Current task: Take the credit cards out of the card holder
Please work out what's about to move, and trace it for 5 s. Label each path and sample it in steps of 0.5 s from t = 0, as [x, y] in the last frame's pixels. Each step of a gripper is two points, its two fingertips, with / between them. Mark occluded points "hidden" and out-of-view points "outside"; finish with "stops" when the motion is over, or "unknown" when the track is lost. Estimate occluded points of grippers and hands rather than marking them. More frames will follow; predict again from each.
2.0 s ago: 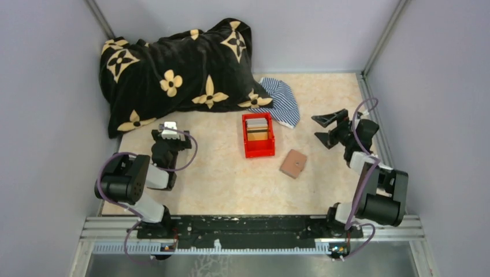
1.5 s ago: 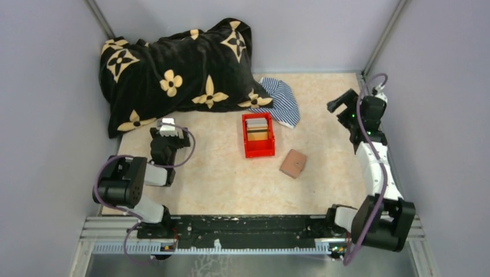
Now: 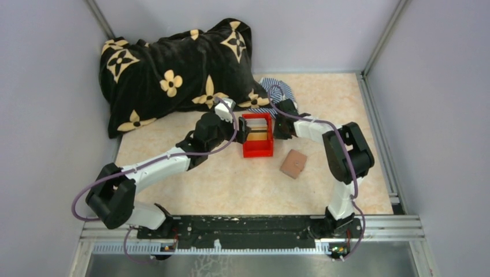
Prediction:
brown card holder: [293, 164] [293, 164] [293, 164] [293, 164] [292, 165] [289, 170] [286, 174] [282, 176] stops
robot's left gripper: [232, 121]/[250, 128] [232, 123]/[250, 129] [254, 124]/[271, 137] [275, 144]/[288, 157] [265, 138]/[280, 151] [252, 148]/[268, 160] [259, 159]/[273, 170] [259, 157]/[273, 167] [260, 163]/[274, 171] [269, 176]/[271, 176] [273, 182]/[273, 182]
robot's right gripper: [276, 137]/[276, 137] [270, 130]/[270, 130] [285, 124]/[297, 128] [305, 146]/[311, 149] [298, 157]/[298, 157] [282, 159]/[282, 159] [299, 153]/[299, 153] [295, 176]/[295, 176] [290, 178]/[290, 178] [294, 165]/[295, 165] [294, 167]/[294, 167]

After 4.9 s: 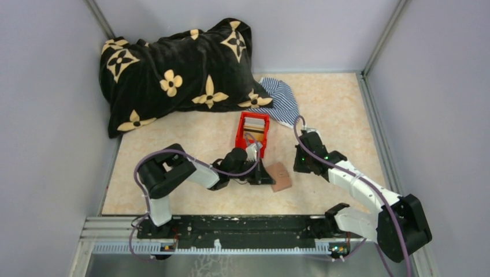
robot's right gripper: [294, 167]/[294, 167] [283, 165]/[293, 164] [275, 172]/[287, 170] [277, 177]/[287, 174] [281, 173]/[282, 172] [281, 172]/[281, 172] [276, 171]/[276, 171] [276, 171]/[276, 171] [276, 172]/[276, 172] [280, 170]/[280, 170] [286, 171]/[300, 174]

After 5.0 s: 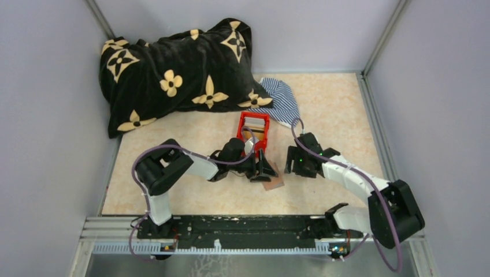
brown card holder: [271, 176] [269, 175] [268, 175] [267, 176] [265, 178] [263, 180] [262, 181] [262, 181] [261, 181] [257, 182] [254, 183]
robot's left gripper: [270, 180]/[277, 176] [271, 170]/[280, 171] [259, 158]/[269, 161] [257, 159]/[268, 161] [255, 156]/[266, 159] [251, 154]/[262, 157] [249, 155]/[260, 157] [249, 155]/[260, 157] [242, 152]/[253, 153] [229, 150]/[246, 151] [232, 154]/[249, 156]
robot's right gripper: [286, 171]/[301, 174] [290, 160]/[297, 161] [278, 161]/[278, 161] [276, 166]/[276, 166] [270, 173]/[270, 173] [264, 170]/[264, 170] [272, 174]/[272, 174] [269, 176]/[269, 176] [256, 176]/[256, 176] [245, 185]/[245, 185] [243, 185]/[243, 185]

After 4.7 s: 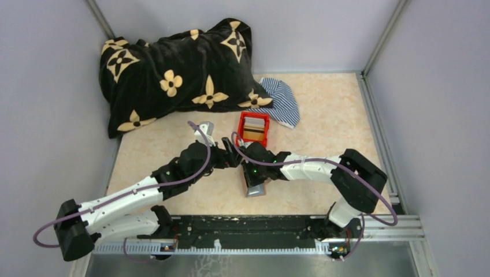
brown card holder: [254, 183] [253, 183] [253, 184] [249, 184] [242, 185] [241, 186] [241, 186] [243, 185] [245, 185] [242, 186] [237, 187]
robot's left gripper: [227, 151]/[245, 151] [235, 160]/[251, 162] [222, 151]/[240, 150] [209, 150]/[227, 146] [206, 152]/[223, 148] [224, 174]/[239, 168] [226, 181]/[236, 173] [224, 190]/[233, 180] stops
robot's right gripper: [245, 185]/[245, 185] [243, 187]/[243, 187] [248, 176]/[248, 176] [238, 178]/[238, 178] [233, 189]/[233, 189] [233, 189]/[233, 189] [233, 189]/[233, 189] [235, 178]/[235, 178] [255, 168]/[255, 168] [257, 184]/[257, 184] [250, 184]/[250, 184]

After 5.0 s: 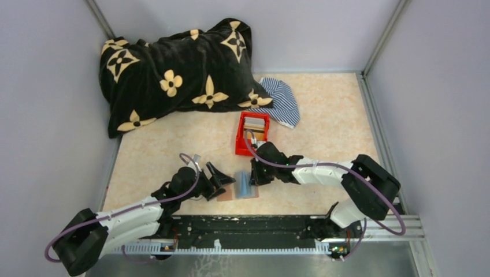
brown card holder: [237, 187] [231, 188] [225, 188] [219, 189] [212, 189] [208, 190] stops
robot's left gripper: [225, 190]/[235, 180] [224, 190]/[234, 181] [223, 190]/[233, 182] [219, 181]/[230, 174] [211, 175]/[222, 169] [203, 194]/[217, 185] [205, 195]/[219, 186] [208, 193]/[221, 184] stops
robot's right gripper: [249, 184]/[249, 184] [241, 185]/[241, 185] [233, 184]/[233, 184] [225, 184]/[225, 184] [220, 187]/[220, 187] [220, 185]/[220, 185] [224, 188]/[224, 188] [226, 185]/[226, 185] [224, 185]/[224, 185] [219, 183]/[219, 183] [214, 180]/[214, 180]

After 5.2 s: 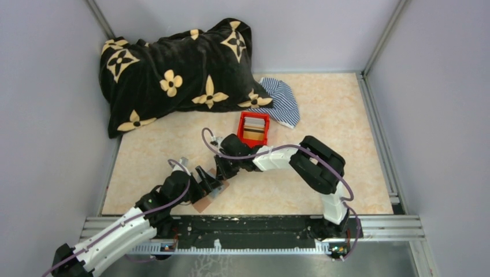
robot's left gripper: [209, 192]/[222, 184] [209, 192]/[222, 184] [209, 192]/[222, 185] [204, 188]/[218, 181] [196, 169]/[213, 164] [200, 168]/[216, 163] [195, 145]/[212, 139] [193, 149]/[210, 140] [193, 151]/[207, 142] [192, 151]/[205, 141] [202, 166]/[207, 162]
robot's right gripper: [215, 182]/[215, 182] [220, 192]/[220, 192] [219, 196]/[219, 196] [212, 193]/[212, 193] [203, 188]/[203, 188] [207, 185]/[207, 185] [207, 192]/[207, 192] [216, 201]/[216, 201] [220, 203]/[220, 203] [226, 196]/[226, 196] [224, 190]/[224, 190]

